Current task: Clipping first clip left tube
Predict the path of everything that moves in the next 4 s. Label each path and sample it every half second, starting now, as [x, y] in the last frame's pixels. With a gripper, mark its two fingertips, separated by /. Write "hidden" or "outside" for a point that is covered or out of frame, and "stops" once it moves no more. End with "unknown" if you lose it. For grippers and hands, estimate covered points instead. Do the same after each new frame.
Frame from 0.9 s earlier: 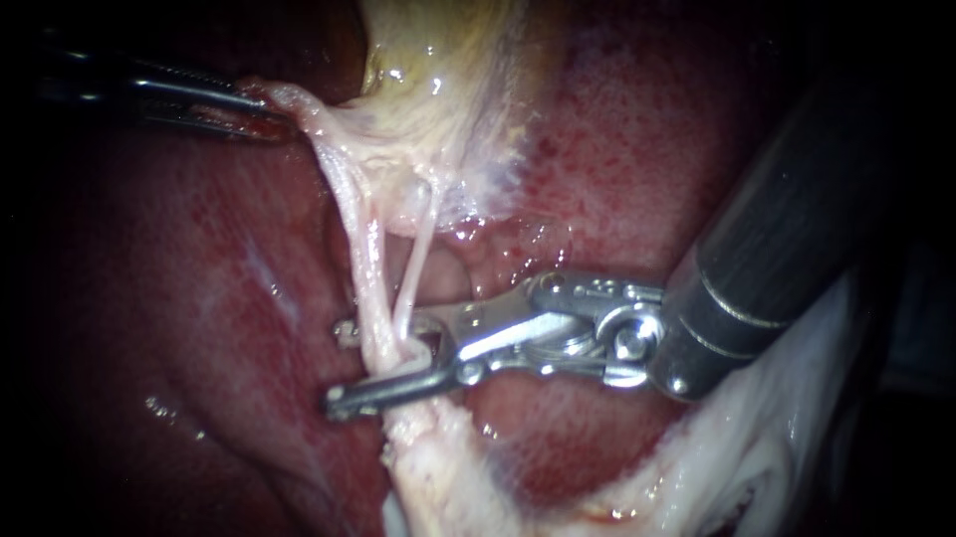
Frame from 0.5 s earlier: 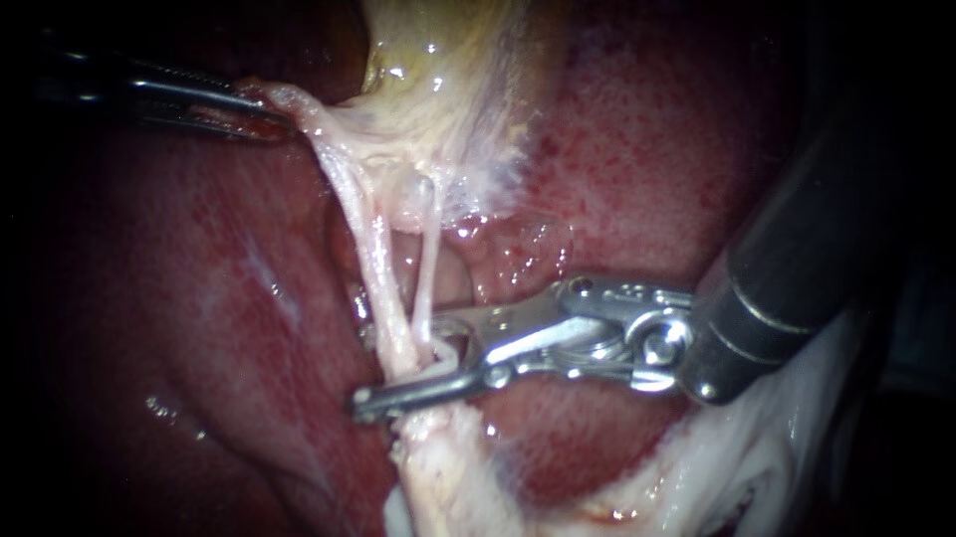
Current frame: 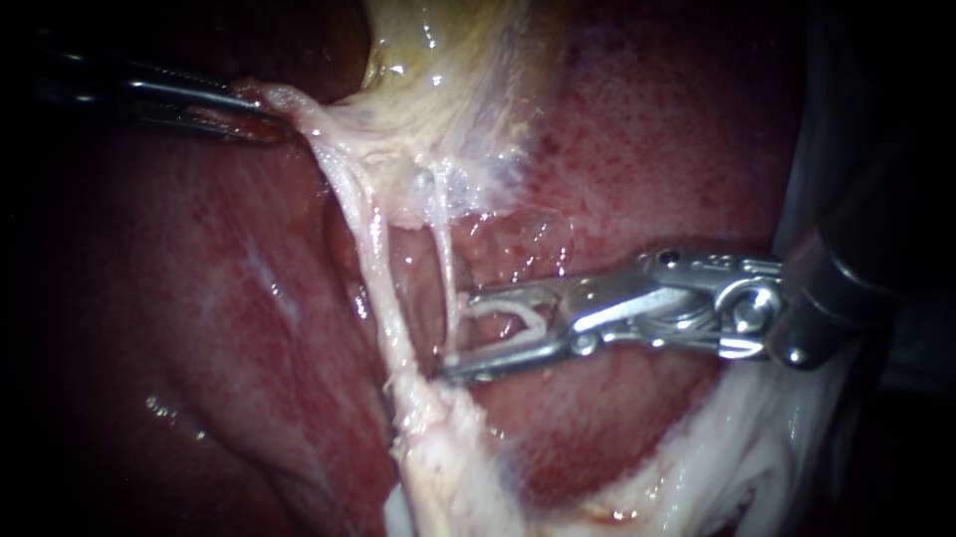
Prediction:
white surgical clip: [497, 327] [507, 337] [478, 342] [460, 353] [429, 375] [400, 398] [383, 412] [375, 406] [373, 394]
right gripper: [456, 300]/[441, 368] [463, 310]/[448, 382] [433, 314]/[419, 386] [419, 327]/[404, 398] [385, 348]/[374, 422] [351, 369]/[345, 444] [330, 385]/[326, 456] [323, 391]/[317, 432] [318, 386]/[318, 404]

